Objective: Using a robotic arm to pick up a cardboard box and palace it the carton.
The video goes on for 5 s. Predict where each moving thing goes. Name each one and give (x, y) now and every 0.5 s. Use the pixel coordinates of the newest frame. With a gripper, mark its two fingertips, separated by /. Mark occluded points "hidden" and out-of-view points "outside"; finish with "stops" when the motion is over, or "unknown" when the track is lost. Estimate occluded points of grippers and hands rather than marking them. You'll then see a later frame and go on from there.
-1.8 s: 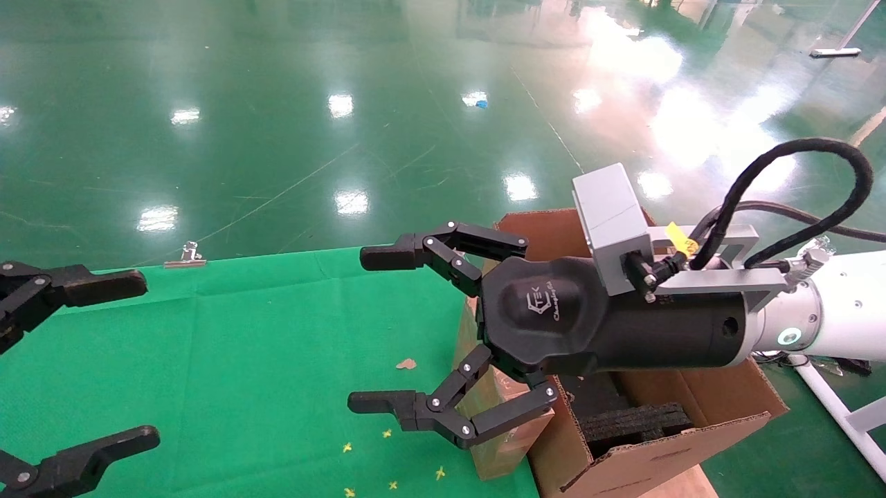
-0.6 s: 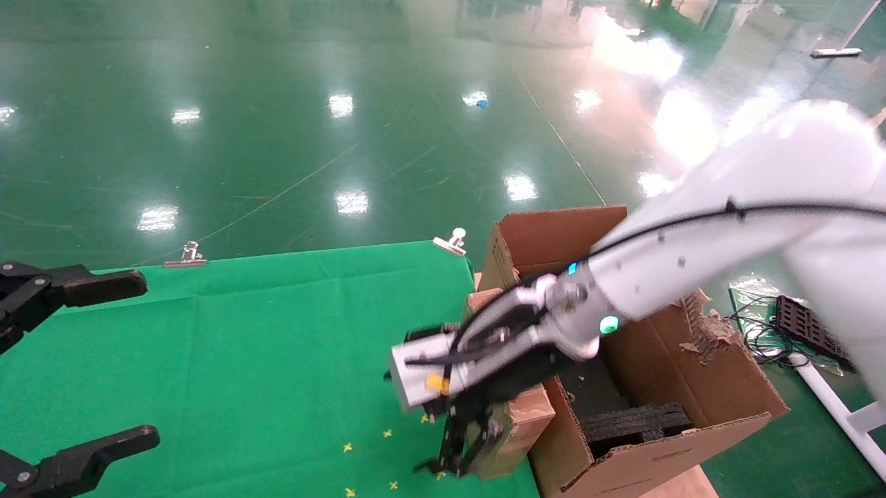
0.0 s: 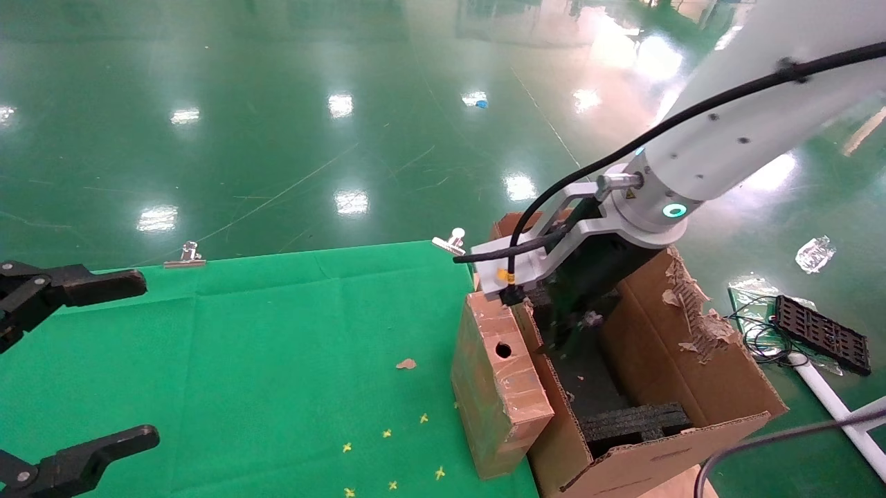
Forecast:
small taped cardboard box: (500, 383) (500, 383) (500, 383) (500, 383) (501, 382) (504, 382) (491, 245) (589, 185) (667, 265) (669, 329) (655, 346)
robot's left gripper: outside/(32, 350) outside/(32, 350) outside/(32, 350) outside/(32, 350) outside/(33, 351) (52, 487)/(46, 358) (71, 447)/(67, 380) (77, 420)/(76, 402) (77, 414)/(77, 407) (76, 428)/(74, 395) (65, 463)/(60, 371)
robot's right gripper: (513, 372)/(491, 310) (531, 373)/(512, 311) (501, 379)/(519, 325) (484, 399)/(520, 361) (482, 391)/(518, 357) (490, 389)/(514, 364) (481, 307)/(492, 296) (587, 164)/(596, 158) (657, 271)/(667, 268) (665, 323)/(674, 320) (653, 350)/(662, 347)

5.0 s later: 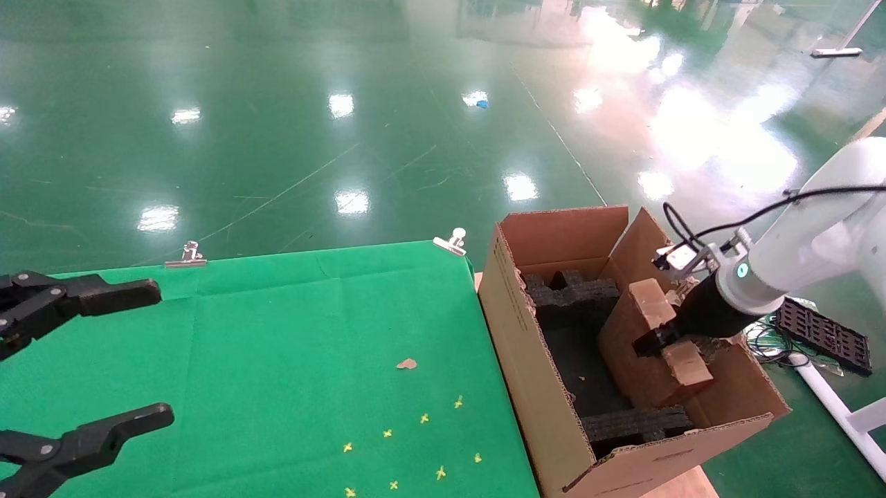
small taped cardboard box: (655, 346) (648, 357) (644, 360) (633, 364) (620, 365) stops
robot's left gripper: (65, 463)/(60, 371) (44, 497)/(39, 354) outside/(32, 350) stops
robot's right gripper: (653, 350)/(662, 347) (649, 364)/(657, 361) (648, 359)/(660, 356) (640, 353)/(665, 345) (627, 288)/(664, 274) (632, 188)/(676, 168) (571, 195)/(608, 173) (464, 247)/(491, 218) (396, 286)/(418, 242) (368, 345)/(380, 265) (371, 418)/(373, 298)

